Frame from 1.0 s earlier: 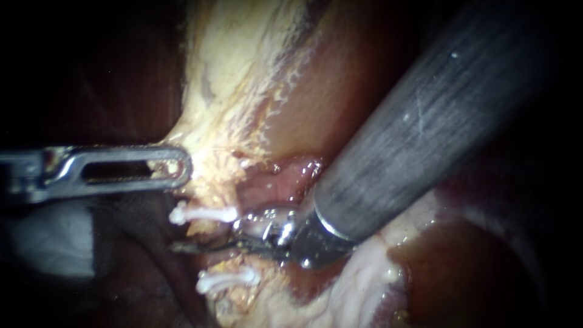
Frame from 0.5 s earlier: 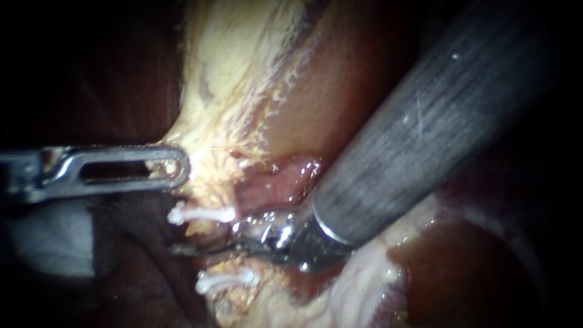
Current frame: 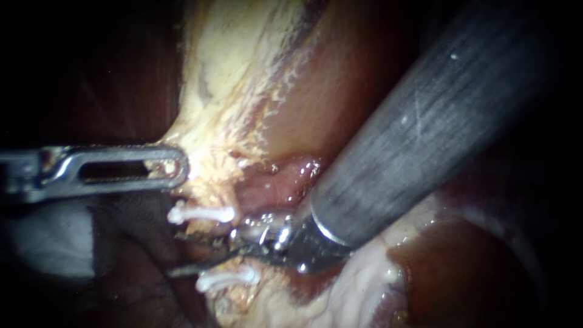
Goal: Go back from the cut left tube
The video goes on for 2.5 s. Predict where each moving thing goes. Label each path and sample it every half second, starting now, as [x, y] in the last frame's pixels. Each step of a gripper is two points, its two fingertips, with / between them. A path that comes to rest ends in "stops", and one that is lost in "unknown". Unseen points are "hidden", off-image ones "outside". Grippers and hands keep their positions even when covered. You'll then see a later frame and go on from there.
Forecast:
pale yellow gallbladder: [235, 87] [234, 87] [233, 87] [232, 87] [243, 89] [270, 89]
white surgical clip: [200, 215] [199, 215] [197, 214] [197, 214] [220, 220] [254, 220]
white surgical clip: [227, 280] [227, 280] [227, 280] [227, 280] [235, 281] [247, 282]
left gripper: [189, 168]/[184, 163] [188, 168]/[183, 163] [185, 167]/[180, 162] [185, 167]/[180, 163] [207, 179]/[202, 173] [252, 178]/[247, 180]
right gripper (scissors): [175, 237]/[168, 273] [182, 252]/[180, 297] [264, 233]/[274, 287] [346, 187]/[361, 249] [368, 169]/[382, 232] [363, 164]/[376, 227]

